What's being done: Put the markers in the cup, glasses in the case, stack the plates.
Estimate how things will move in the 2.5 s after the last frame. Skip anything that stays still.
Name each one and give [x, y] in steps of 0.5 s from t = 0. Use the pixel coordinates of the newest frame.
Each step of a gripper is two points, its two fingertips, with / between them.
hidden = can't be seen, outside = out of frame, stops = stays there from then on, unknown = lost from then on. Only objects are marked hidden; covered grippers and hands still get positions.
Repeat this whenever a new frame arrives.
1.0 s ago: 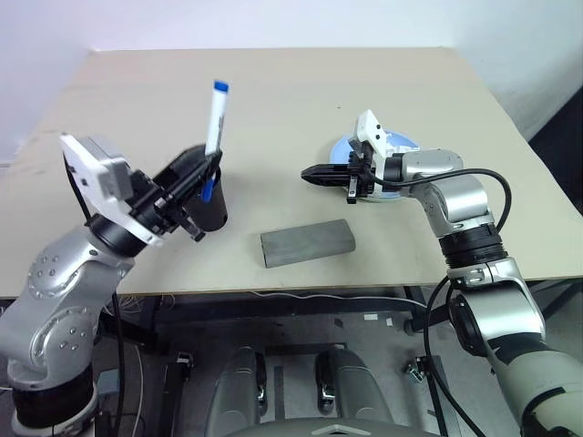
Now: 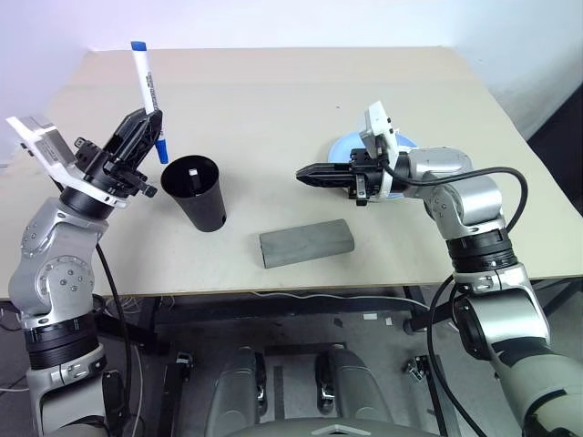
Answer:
white marker with blue cap: [151, 103] [168, 117] [186, 152] [200, 189] stops
left gripper: [153, 108]/[161, 112] [169, 121]/[177, 125] [174, 130]/[192, 140] [166, 142]/[196, 160] [145, 187]/[174, 212] [133, 214]/[160, 242]
right gripper: [297, 173]/[296, 178] [297, 176]/[297, 180] [300, 175]/[300, 180] [303, 175]/[303, 181] [309, 182]/[309, 187] [313, 187]/[312, 191]

